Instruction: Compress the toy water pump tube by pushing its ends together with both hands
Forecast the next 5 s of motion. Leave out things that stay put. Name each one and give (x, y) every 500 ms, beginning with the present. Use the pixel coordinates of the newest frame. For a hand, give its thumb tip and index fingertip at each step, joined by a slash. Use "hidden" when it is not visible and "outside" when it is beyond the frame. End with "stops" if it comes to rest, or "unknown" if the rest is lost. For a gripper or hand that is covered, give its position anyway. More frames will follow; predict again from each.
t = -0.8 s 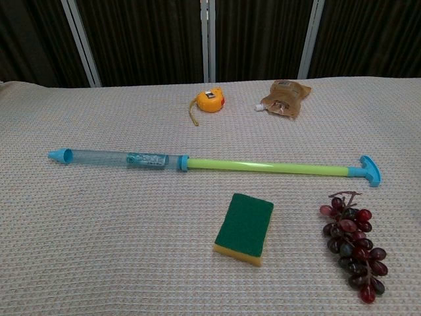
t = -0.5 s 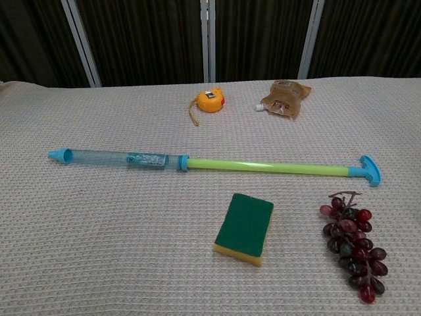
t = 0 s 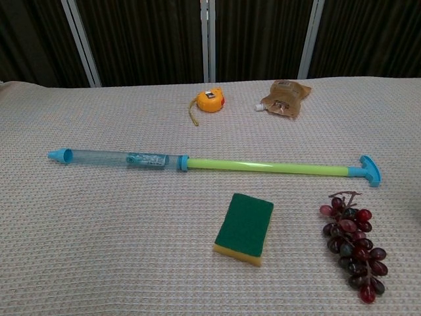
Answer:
blue and green toy water pump: (214, 164) (214, 164) (214, 164) (214, 164) (214, 163) (214, 162) (214, 161) (216, 159) (220, 155) (220, 143) (219, 144)
left robot hand: outside outside outside outside outside (3, 153)/(30, 107) (60, 164)/(78, 135) (84, 170)/(94, 151) (90, 165)/(97, 152) (104, 154)/(111, 140) (132, 153)/(139, 138)
right robot hand: outside outside (339, 175)/(330, 160) (340, 177)/(334, 165) (341, 175)/(337, 165) (341, 170)/(338, 160) (341, 167)/(338, 157) (345, 165)/(341, 155) (349, 162)/(345, 151) (327, 151)/(323, 139) (299, 152)/(295, 140)

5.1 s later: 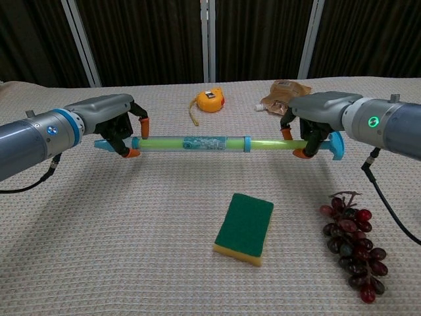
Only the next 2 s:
blue and green toy water pump: (219, 144) (219, 147) (222, 156) (224, 161) (224, 161)
left robot hand: (139, 153)/(145, 138) (151, 155)/(156, 141) (119, 148)/(131, 103) (99, 144)/(116, 81) outside
right robot hand: (293, 153)/(289, 140) (284, 155)/(280, 143) (332, 150)/(309, 106) (362, 147)/(327, 84) outside

